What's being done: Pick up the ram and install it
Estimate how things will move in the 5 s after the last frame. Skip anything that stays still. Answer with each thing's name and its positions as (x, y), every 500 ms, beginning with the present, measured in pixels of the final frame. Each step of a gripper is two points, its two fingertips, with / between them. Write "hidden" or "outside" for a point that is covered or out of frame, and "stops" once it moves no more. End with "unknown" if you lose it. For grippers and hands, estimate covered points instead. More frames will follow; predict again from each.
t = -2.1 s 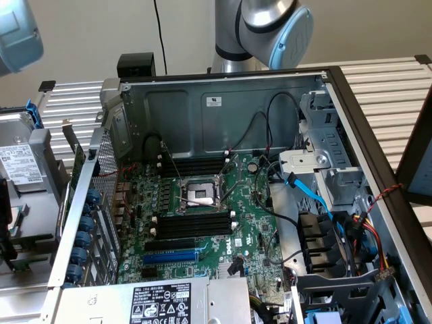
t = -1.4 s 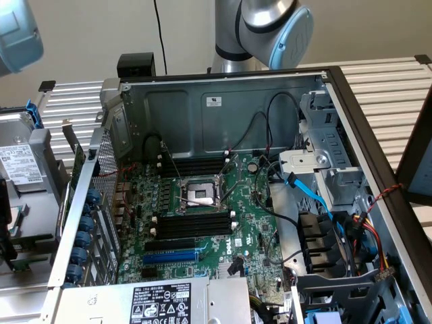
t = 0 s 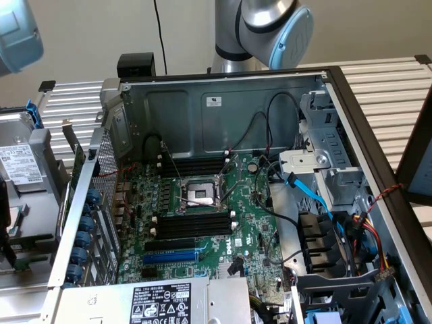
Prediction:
green RAM stick: (7, 265) (7, 265) (7, 265) (7, 265) (7, 264) (6, 263) (6, 262) (5, 260) (4, 256) (2, 253) (0, 249)
black robot gripper: (13, 266)/(13, 263) (13, 266)/(13, 263) (13, 266)/(13, 263) (13, 266)/(13, 263) (12, 265)/(13, 262) (12, 264)/(12, 262) (11, 264)/(12, 261) (9, 261)/(10, 259) (7, 258)/(8, 255) (4, 254)/(5, 252) (2, 251)/(3, 248)

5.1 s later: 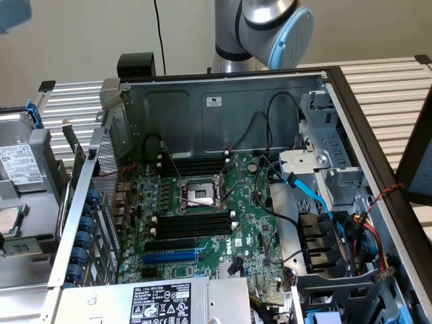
green RAM stick: (0, 248) (0, 241) (0, 235) (0, 229) (0, 223) (0, 217) (0, 205) (0, 193) (0, 176) (0, 156) (0, 153)

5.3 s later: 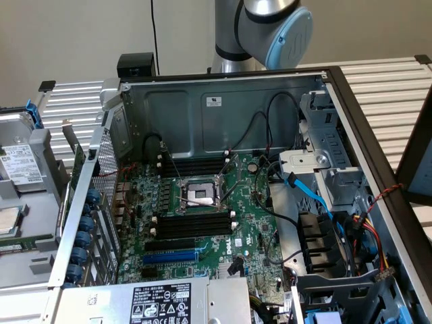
green RAM stick: (0, 151) (0, 148) (0, 146) (0, 143) (0, 140) (0, 139) (0, 138) (1, 137) (6, 135) (14, 134) (23, 133)
black robot gripper: outside outside outside outside outside outside outside outside (5, 133)/(8, 130) (11, 132)/(14, 129) (21, 131)/(24, 128)

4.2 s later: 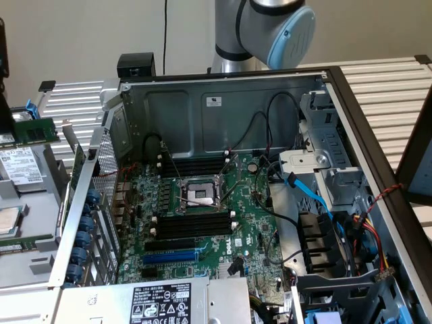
green RAM stick: (8, 134) (18, 133) (27, 132) (37, 131) (46, 130) (54, 129) (62, 129) (73, 129) (83, 128) (94, 128) (107, 129)
black robot gripper: (5, 133)/(8, 130) (15, 132)/(18, 129) (25, 131)/(28, 127) (35, 130)/(38, 126) (45, 128)/(47, 125) (53, 127)/(55, 124) (61, 126)/(63, 123) (71, 126)/(73, 123) (82, 126)/(84, 122) (93, 126)/(95, 122) (106, 127)/(108, 123)

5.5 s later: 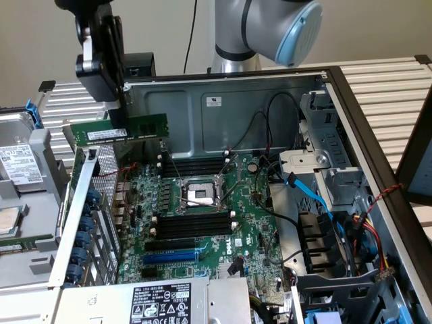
green RAM stick: (120, 130) (127, 133) (134, 135) (139, 134) (143, 133) (147, 131) (150, 128) (155, 126) (159, 124) (164, 122) (168, 119)
black robot gripper: (119, 128)/(121, 125) (127, 131)/(128, 127) (134, 132)/(135, 129) (139, 132)/(141, 129) (144, 131)/(145, 127) (148, 129)/(149, 126) (152, 127)/(153, 124) (157, 125)/(157, 121) (161, 122)/(162, 119) (166, 120)/(166, 117) (170, 118)/(171, 114)

